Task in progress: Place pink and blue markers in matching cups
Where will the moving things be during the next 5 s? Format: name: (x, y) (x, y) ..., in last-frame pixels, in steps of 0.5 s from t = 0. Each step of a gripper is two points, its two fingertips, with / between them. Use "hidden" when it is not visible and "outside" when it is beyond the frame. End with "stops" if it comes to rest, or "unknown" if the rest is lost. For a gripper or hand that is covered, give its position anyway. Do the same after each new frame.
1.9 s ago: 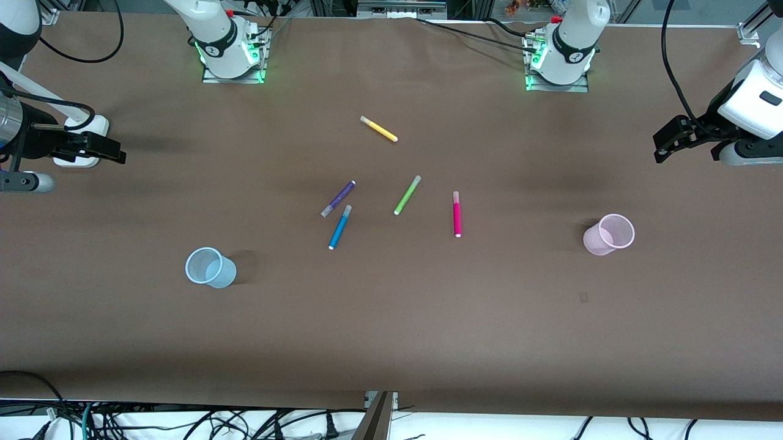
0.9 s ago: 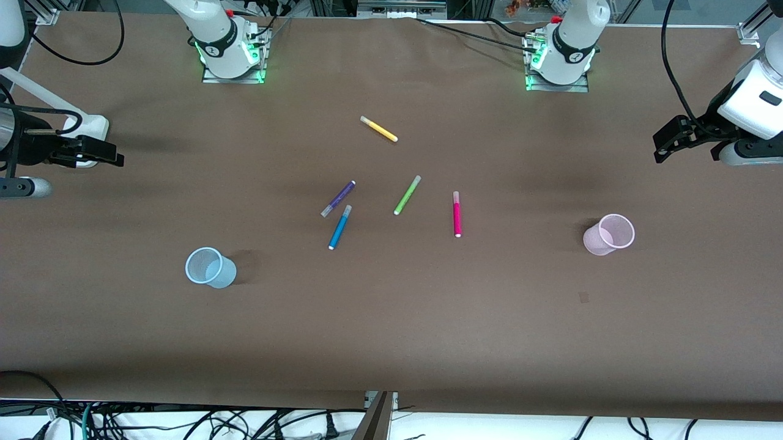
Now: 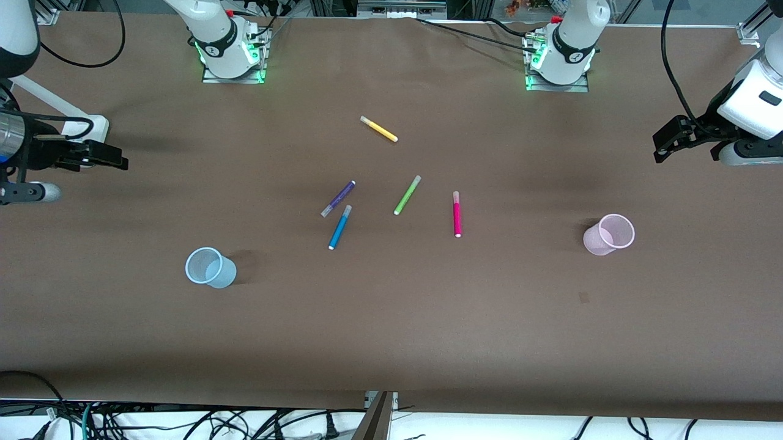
blue marker: (340, 227) (340, 227) (340, 227) (340, 227) (340, 227) (340, 227) (340, 227) (340, 227) (330, 229) (302, 234) (265, 236)
robot's left gripper: (658, 158)/(710, 155) (658, 158)/(710, 155) (656, 157)/(707, 155) (617, 160)/(665, 160) (519, 185)/(557, 194) (469, 201)/(502, 210) (439, 196)/(471, 201) (443, 198)/(474, 204) (447, 198)/(470, 202) (455, 201)/(461, 202) (463, 196)/(469, 197)
robot's right gripper: (81, 167)/(125, 166) (155, 202)/(196, 206) (239, 226)/(275, 234) (279, 224)/(312, 234) (305, 226)/(336, 236) (315, 232)/(344, 241) (323, 228)/(352, 237) (330, 226)/(353, 234) (336, 233)/(341, 235) (302, 237)/(308, 239) (249, 236)/(254, 239)

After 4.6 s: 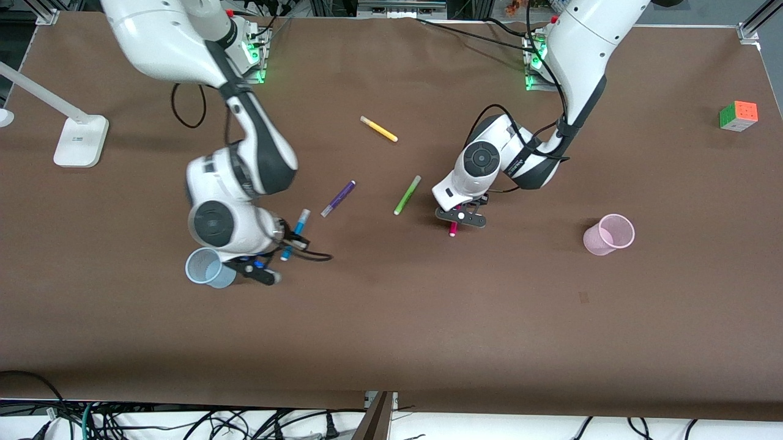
blue marker: (295, 235) (255, 237) (216, 239) (209, 242) (206, 245) (209, 257) (212, 263) stops
pink marker: (456, 214) hidden hidden hidden (655, 205) hidden hidden hidden hidden hidden (613, 233)
robot's left gripper: (455, 201)/(461, 202) (473, 192)/(479, 193) (522, 174)/(527, 177) (597, 169)/(603, 174) (648, 187)/(652, 194) (672, 206)/(676, 213) (654, 212)/(658, 219) (640, 207)/(656, 231) (634, 184)/(668, 207) (634, 173)/(678, 187) (665, 162)/(719, 175)
robot's right gripper: (290, 237)/(296, 239) (236, 237)/(242, 240) (209, 241)/(213, 244) (209, 243)/(212, 247) (207, 245)/(209, 249) (203, 240)/(210, 252) (185, 230)/(193, 243) (97, 177)/(117, 187) (60, 172)/(96, 177) (72, 171)/(110, 172) (72, 150)/(115, 152)

